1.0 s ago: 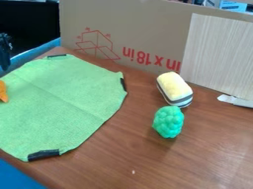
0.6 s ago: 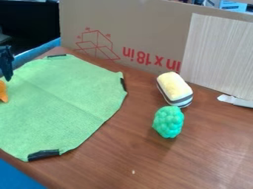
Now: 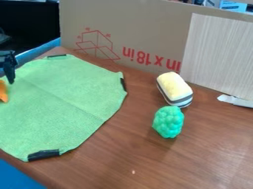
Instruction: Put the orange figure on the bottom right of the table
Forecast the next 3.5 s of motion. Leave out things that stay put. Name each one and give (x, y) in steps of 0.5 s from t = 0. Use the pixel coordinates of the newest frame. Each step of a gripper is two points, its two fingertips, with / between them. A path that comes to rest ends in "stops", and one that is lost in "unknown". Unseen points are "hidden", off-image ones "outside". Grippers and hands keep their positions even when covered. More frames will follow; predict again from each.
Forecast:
orange toy figure: (1, 90) (1, 89) (1, 84) (4, 85) (33, 123) (58, 149) (85, 166) (111, 174)
black robot gripper: (0, 83)/(11, 84) (0, 87)/(9, 88) (0, 82)/(8, 84) (0, 84)/(13, 86) (25, 123)/(43, 125) (52, 145)/(69, 149) (73, 159)/(96, 163) (87, 161)/(118, 163)

